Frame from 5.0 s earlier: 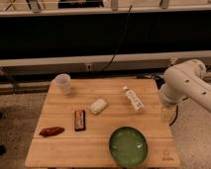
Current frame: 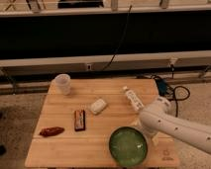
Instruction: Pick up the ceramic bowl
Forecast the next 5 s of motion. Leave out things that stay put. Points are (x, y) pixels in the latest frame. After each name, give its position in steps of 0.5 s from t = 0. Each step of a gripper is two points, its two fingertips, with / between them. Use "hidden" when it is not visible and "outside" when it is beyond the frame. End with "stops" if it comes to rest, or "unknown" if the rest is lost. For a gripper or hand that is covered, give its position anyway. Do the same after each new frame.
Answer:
green ceramic bowl: (128, 146) (128, 146) (128, 145) (128, 144) (128, 143) (127, 143) (127, 142) (127, 141) (127, 141) stops
robot's right gripper: (153, 145)/(133, 128) (152, 147)/(131, 131) (150, 148)/(130, 132) (150, 147)/(129, 132) (150, 147)/(129, 132) (149, 146)/(129, 132) (149, 145)/(129, 131) (149, 145)/(128, 131) (148, 144)/(128, 130) stops

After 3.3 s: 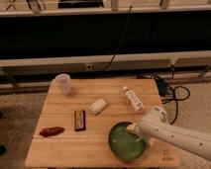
green ceramic bowl: (127, 141) (127, 141) (127, 140) (127, 140) (127, 139) (126, 139) (126, 139) (126, 139) (126, 139) (126, 139) (125, 136)
robot's right gripper: (149, 145)/(128, 131) (148, 144)/(128, 131) (148, 144)/(128, 131) (148, 143)/(128, 130) (148, 143)/(128, 130) (148, 143)/(128, 130) (148, 143)/(128, 130) (148, 142)/(128, 130) (148, 142)/(128, 129) (149, 141)/(128, 130) (144, 138)/(134, 133)

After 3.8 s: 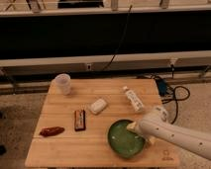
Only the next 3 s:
green ceramic bowl: (126, 139) (126, 139) (125, 138) (124, 133) (124, 126) (122, 125) (120, 123)
robot's right gripper: (148, 142)/(128, 130) (148, 142)/(128, 130) (146, 140)/(131, 132) (141, 136)/(138, 135) (141, 133)/(139, 132) (139, 132)/(137, 131) (139, 128)/(137, 128)

